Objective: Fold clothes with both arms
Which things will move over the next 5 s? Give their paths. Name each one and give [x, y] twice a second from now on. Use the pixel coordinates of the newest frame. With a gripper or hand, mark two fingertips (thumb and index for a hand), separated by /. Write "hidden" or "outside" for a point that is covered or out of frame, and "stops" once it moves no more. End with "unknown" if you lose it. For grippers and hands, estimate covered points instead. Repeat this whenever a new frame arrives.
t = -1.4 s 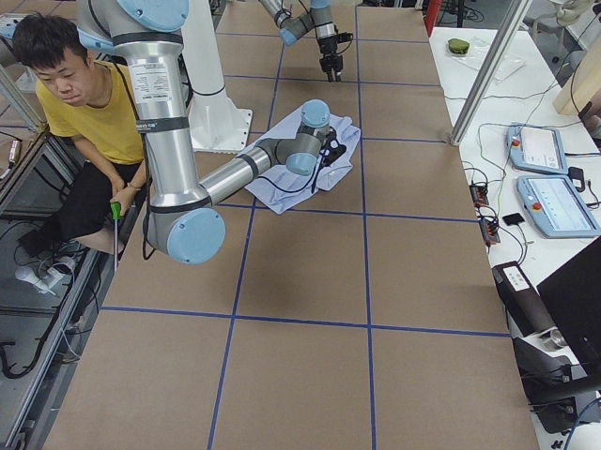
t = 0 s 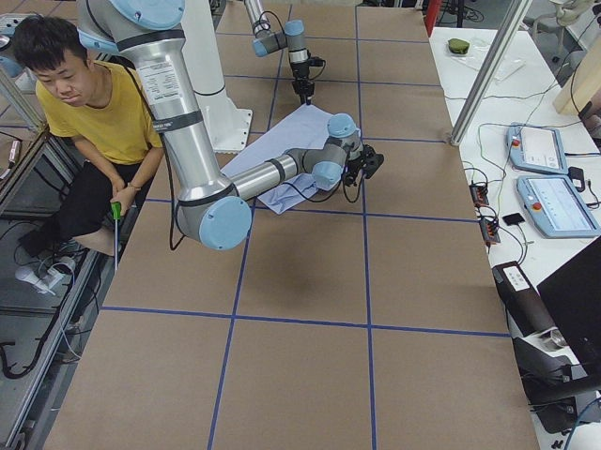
light blue shirt: [294, 157] [310, 151] [325, 145] [339, 141] stops
robot's left gripper: [306, 106]/[306, 106] [314, 100]/[314, 100] [363, 102]/[363, 102] [394, 105]/[395, 105] [388, 98]/[394, 100] [375, 82]/[381, 85] [372, 75]/[376, 79] [370, 72]/[374, 76] stops
robot's right gripper: [371, 168]/[356, 186] [371, 168]/[356, 186] [371, 168]/[356, 185] [371, 164]/[356, 181] [369, 145]/[355, 163] [354, 126]/[345, 144] [319, 127]/[318, 141] [299, 138]/[304, 146] [298, 150]/[305, 156] [306, 162]/[314, 169] [313, 161]/[321, 168]

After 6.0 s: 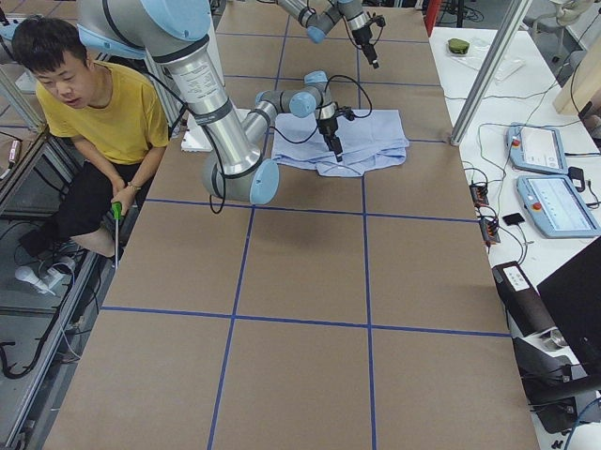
robot's left gripper: [372, 65]/[376, 69] [371, 63]/[376, 67] [370, 62]/[375, 66] [364, 57]/[368, 61] [362, 55]/[365, 57] [362, 53]/[365, 56] [361, 52]/[364, 54] [359, 53]/[363, 55] [358, 55]/[362, 57] stops
robot's right gripper: [333, 156]/[340, 164] [337, 170]/[346, 178] [340, 167]/[350, 176] [349, 153]/[358, 162] [363, 159]/[371, 169] [370, 167]/[378, 179] [355, 147]/[356, 163] [324, 137]/[315, 154] [308, 137]/[292, 152] [302, 140]/[285, 154] [295, 147]/[277, 159]

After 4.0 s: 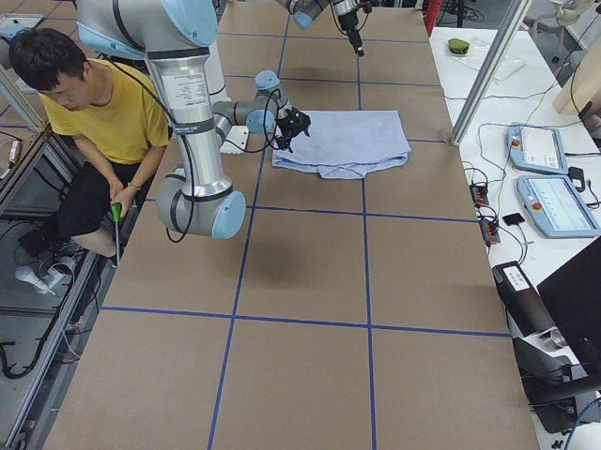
robot's left gripper: [358, 55]/[362, 58] [358, 57]/[362, 61] [358, 58]/[362, 61] [358, 58]/[362, 61] [358, 57]/[362, 60] [358, 57]/[362, 60] [358, 57]/[362, 60] [344, 63]/[350, 64] [306, 83]/[314, 83] [280, 102]/[288, 104] [269, 110]/[276, 113]
robot's right gripper: [308, 137]/[292, 152] [302, 140]/[285, 154] [295, 147]/[277, 159] [291, 152]/[275, 162] [288, 152]/[273, 162] [286, 154]/[275, 161] [281, 155]/[281, 156] [276, 151]/[276, 151] stops

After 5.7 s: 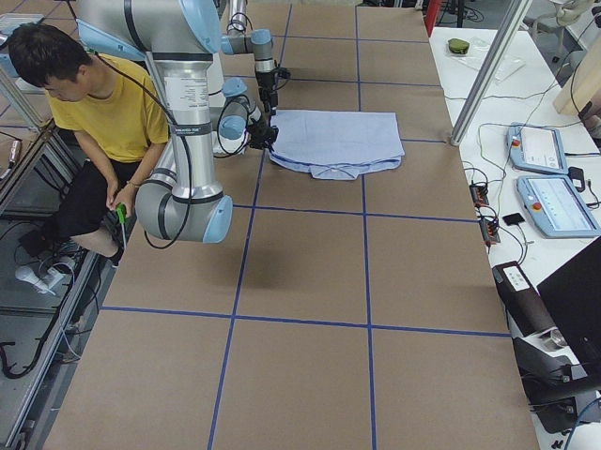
light blue shirt: [336, 143] [336, 143] [336, 143] [336, 143] [335, 142] [333, 140] [330, 139] [334, 140] [341, 142] [350, 142] [352, 142]
green-handled reacher stick: [123, 231] [120, 225] [116, 220] [116, 209] [117, 201] [117, 196] [117, 191] stops
hand on the left: [115, 199]/[110, 208] [115, 180]/[110, 190] [116, 160]/[110, 173] [116, 148]/[109, 159] [115, 142]/[109, 153] stops
hand on the right: [113, 206]/[125, 217] [109, 192]/[122, 203] [105, 178]/[119, 189] [106, 163]/[117, 177] [108, 157]/[116, 171] stops
robot's left gripper: [268, 114]/[274, 117] [270, 114]/[275, 116] [272, 111]/[275, 113] [271, 112]/[275, 114] [271, 114]/[274, 115] [273, 113]/[273, 113] [272, 99]/[272, 99] [281, 81]/[281, 81] [324, 84]/[324, 84] [356, 89]/[356, 89] [370, 99]/[370, 99]
robot's right gripper: [273, 152]/[272, 152] [273, 151]/[272, 152] [273, 151]/[272, 152] [273, 152]/[272, 152] [273, 152]/[272, 153] [273, 152]/[272, 153] [271, 140]/[271, 140] [283, 124]/[283, 124] [330, 127]/[330, 128] [364, 134]/[363, 134] [381, 140]/[381, 140]

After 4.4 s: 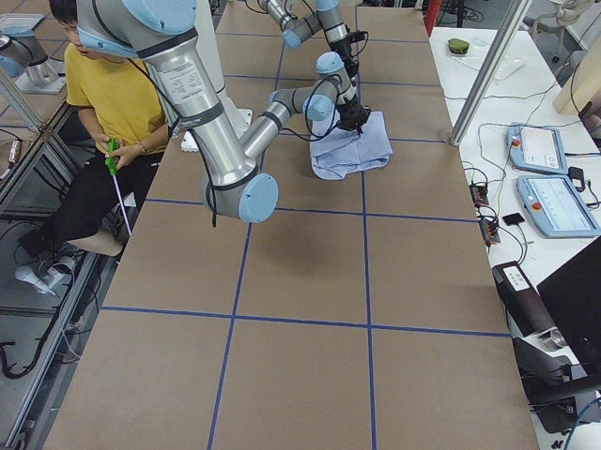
hand on the right: [107, 155]/[116, 169] [111, 156]/[116, 169] [114, 157]/[116, 170] [117, 158]/[117, 171] [118, 158]/[117, 171] [118, 158]/[117, 171] outside outside outside [119, 157]/[118, 170] [121, 157]/[119, 170]
robot's left gripper: [353, 88]/[353, 88] [369, 98]/[369, 98] [374, 105]/[374, 105] [380, 98]/[386, 100] [379, 83]/[385, 87] [373, 55]/[372, 60] [373, 16]/[368, 23] outside/[359, 5] outside/[348, 2] stops
robot's right gripper: [361, 133]/[360, 134] [380, 139]/[379, 139] [387, 144]/[385, 145] [405, 142]/[391, 151] [420, 155]/[402, 170] [418, 210]/[412, 233] [413, 261]/[416, 291] [394, 271]/[401, 304] [381, 271]/[388, 303] [366, 274]/[372, 307] [367, 270]/[374, 303]

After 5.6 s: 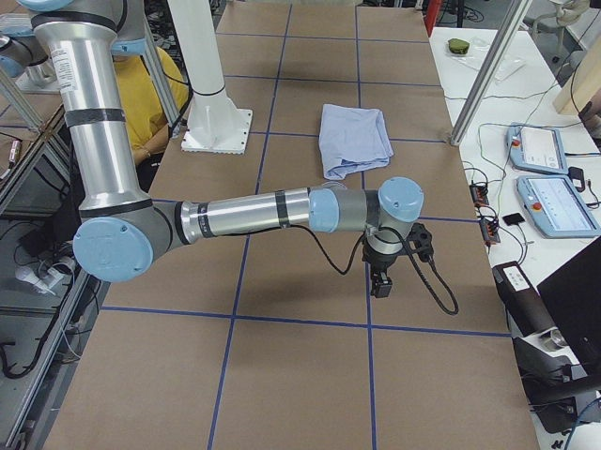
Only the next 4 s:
robot's right gripper: [366, 262]/[374, 293] [363, 255]/[370, 286] stops

